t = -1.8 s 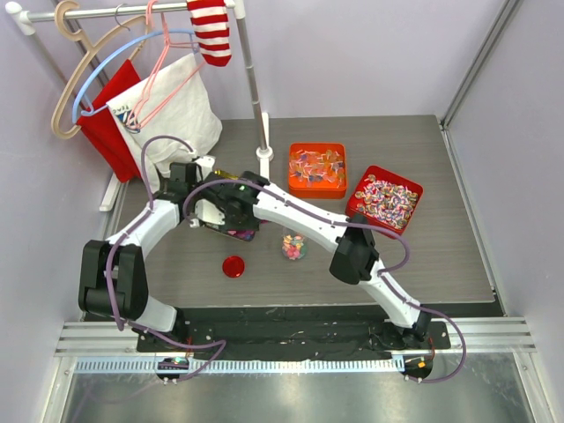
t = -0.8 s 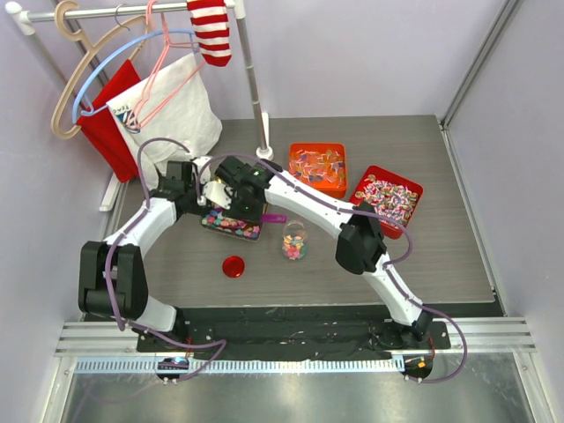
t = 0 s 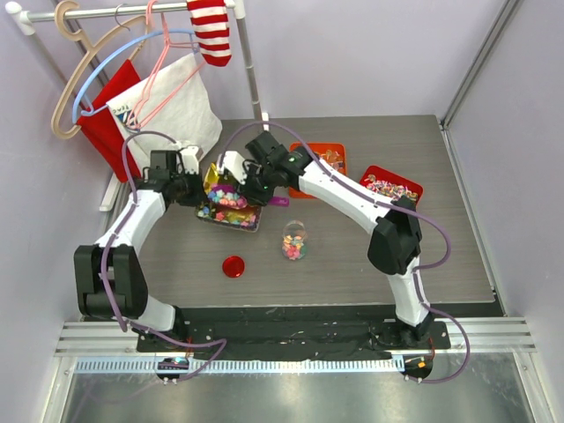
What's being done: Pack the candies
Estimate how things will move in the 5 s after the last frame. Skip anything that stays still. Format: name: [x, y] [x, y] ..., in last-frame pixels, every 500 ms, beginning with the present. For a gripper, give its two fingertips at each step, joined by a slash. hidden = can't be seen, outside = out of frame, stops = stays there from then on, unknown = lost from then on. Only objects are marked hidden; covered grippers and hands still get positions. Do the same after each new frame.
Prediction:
gold candy tin: [232, 197] [228, 194] [224, 190] [221, 187] [220, 187] [219, 187] stops
purple scoop: [247, 199] [254, 185] [280, 176] [311, 195] [329, 215] [333, 219] [337, 224] [336, 222] [335, 221] [331, 219] [329, 212]
robot's left gripper: [207, 199]/[207, 199] [205, 199]/[205, 199] [198, 197]/[199, 197] [196, 195]/[197, 195] stops
robot's right gripper: [251, 203]/[253, 196] [257, 191]/[260, 184] [282, 167]/[285, 160] [317, 201]/[319, 193] [340, 224]/[341, 216] [345, 227]/[345, 219] [342, 229]/[342, 221] [343, 226]/[342, 218] [344, 226]/[343, 217] [344, 223]/[342, 215] [341, 218]/[339, 210]

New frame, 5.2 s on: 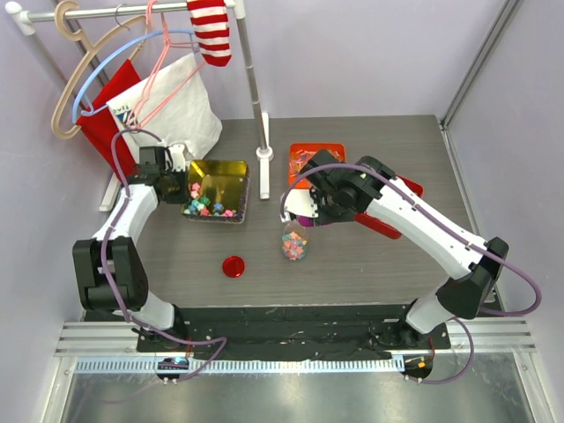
gold candy tin: [216, 191] [216, 204] [219, 209] stops
purple scoop: [328, 210] [323, 199] [308, 196] [300, 194] [296, 191] [294, 190] [294, 194] [294, 193] [294, 192] [294, 190] [290, 189]
pink hangers: [165, 72] [165, 72] [165, 72] [165, 72] [180, 69] [199, 64] [186, 68] [178, 72] [178, 70] stops
robot's left gripper: [190, 198]/[190, 198] [190, 211]/[190, 211] [192, 217]/[193, 217] [184, 210]/[198, 211] [203, 164]/[221, 168] [255, 180]/[264, 183] [256, 192]/[264, 194] [259, 187]/[266, 189] [262, 179]/[269, 180] [262, 179]/[268, 180] [266, 175]/[270, 176]
robot's right gripper: [341, 215]/[340, 207] [331, 202]/[331, 194] [312, 201]/[313, 193] [302, 199]/[304, 191] [300, 198]/[303, 190] [297, 197]/[301, 190] [298, 202]/[301, 195] [300, 199]/[304, 191] [299, 200]/[303, 192] [303, 194]/[307, 187] [296, 201]/[299, 193]

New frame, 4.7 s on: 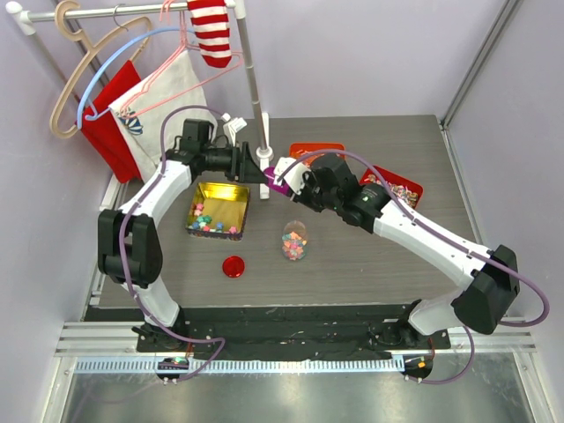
robot's left gripper: [262, 178]/[268, 180] [268, 178]/[271, 178] [269, 179]/[271, 180] [271, 181]/[272, 181] [274, 179]/[274, 179] [276, 179]/[276, 179] [270, 181]/[272, 177] [241, 183]/[253, 183] [206, 193]/[225, 198] [185, 194]/[205, 198] [190, 197]/[202, 199]

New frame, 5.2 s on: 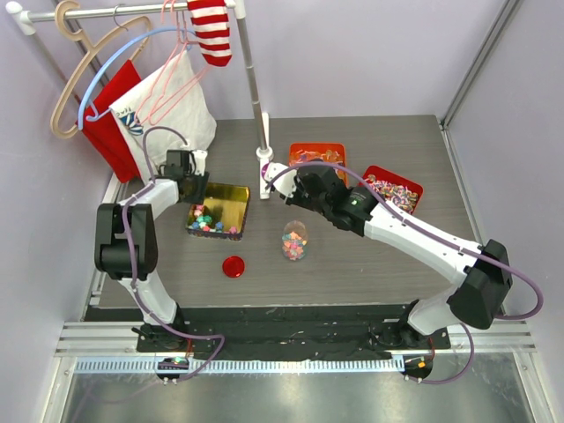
gold candy tin: [219, 211] [219, 211] [221, 210] [227, 199] [225, 195] [232, 194] [236, 195] [235, 196] [230, 197] [228, 201] [232, 199]
purple scoop: [287, 183] [287, 184] hidden hidden hidden [272, 189] [257, 195] [250, 207] [245, 214] hidden hidden
robot's left gripper: [191, 197]/[202, 200] [196, 200]/[200, 201] [201, 201]/[202, 201] [204, 183]/[205, 183] [196, 183]/[196, 183] [204, 183]/[205, 183] [209, 186]/[209, 186] [208, 186]/[208, 185] [203, 187]/[203, 187] [201, 193]/[201, 193] [205, 188]/[205, 188]
robot's right gripper: [302, 191]/[305, 184] [301, 192]/[304, 184] [305, 193]/[307, 185] [312, 192]/[313, 183] [312, 183]/[312, 174] [283, 190]/[280, 183] [262, 195]/[258, 188] [254, 210]/[250, 203] [247, 217]/[244, 210] [242, 227]/[241, 219] [246, 221]/[245, 213]

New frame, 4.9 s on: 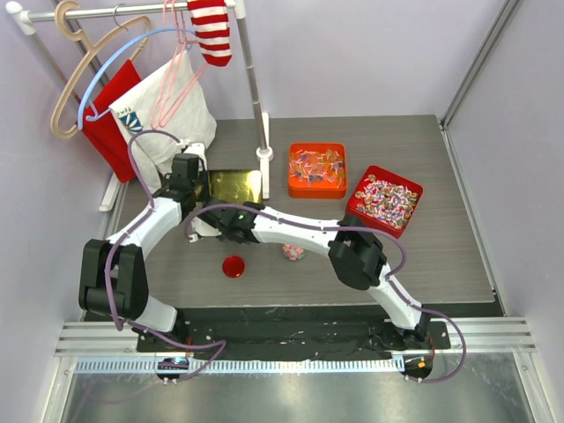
purple scoop: hidden hidden [248, 207] [248, 205] [256, 201] [287, 197] [312, 206] [330, 213] [334, 218] [325, 220] [321, 220]
robot's right gripper: [246, 221]/[245, 214] [246, 223]/[246, 216] [251, 215]/[253, 208] [253, 210]/[255, 203] [263, 207]/[265, 200] [293, 204]/[294, 196] [323, 221]/[323, 212] [344, 221]/[344, 212] [346, 221]/[345, 213] [343, 221]/[341, 213] [342, 219]/[340, 211]

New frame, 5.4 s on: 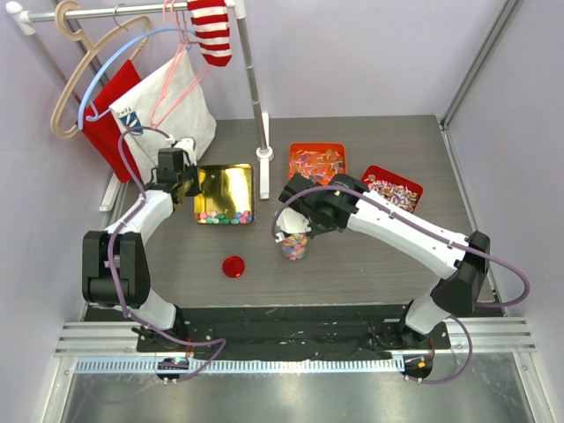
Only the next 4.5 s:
gold candy tin: [225, 195] [225, 195] [225, 195] [228, 195] [232, 195] [237, 193] stops
purple scoop: hidden hidden hidden [274, 182] [271, 175] [306, 156] hidden hidden hidden hidden
robot's left gripper: [198, 185]/[199, 185] [198, 185]/[198, 185] [200, 185]/[200, 185] [204, 186]/[204, 186] [204, 186]/[205, 186] [210, 184]/[210, 184] [216, 179]/[217, 179] [218, 178]/[218, 178] [217, 178]/[217, 178] [214, 184]/[214, 184]
robot's right gripper: [342, 217]/[339, 208] [340, 211]/[338, 202] [318, 185]/[316, 176] [273, 184]/[268, 177] [263, 175]/[258, 169] [309, 141]/[308, 133] [309, 169]/[309, 161] [298, 177]/[298, 168] [302, 168]/[302, 159] [298, 159]/[297, 150]

